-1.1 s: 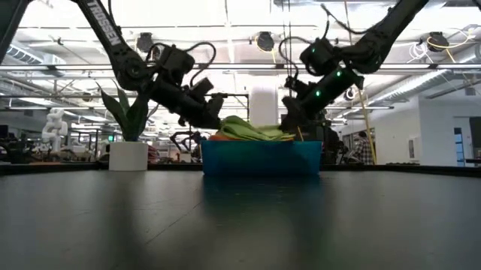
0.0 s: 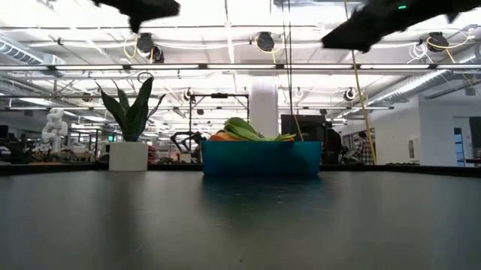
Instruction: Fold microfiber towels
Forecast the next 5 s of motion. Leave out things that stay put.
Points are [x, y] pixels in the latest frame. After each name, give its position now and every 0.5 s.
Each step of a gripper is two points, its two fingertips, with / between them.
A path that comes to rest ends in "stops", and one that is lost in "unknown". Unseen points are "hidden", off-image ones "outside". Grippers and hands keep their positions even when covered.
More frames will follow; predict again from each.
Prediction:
left gripper: [180, 6]/[178, 13] [110, 0]/[108, 2] [105, 26]/[104, 29] [104, 30]/[103, 33] [101, 35]/[99, 39] stops
right gripper: [322, 40]/[323, 46] [374, 16]/[374, 21] [391, 13]/[392, 17] [375, 39]/[375, 43] [379, 26]/[380, 30] stops

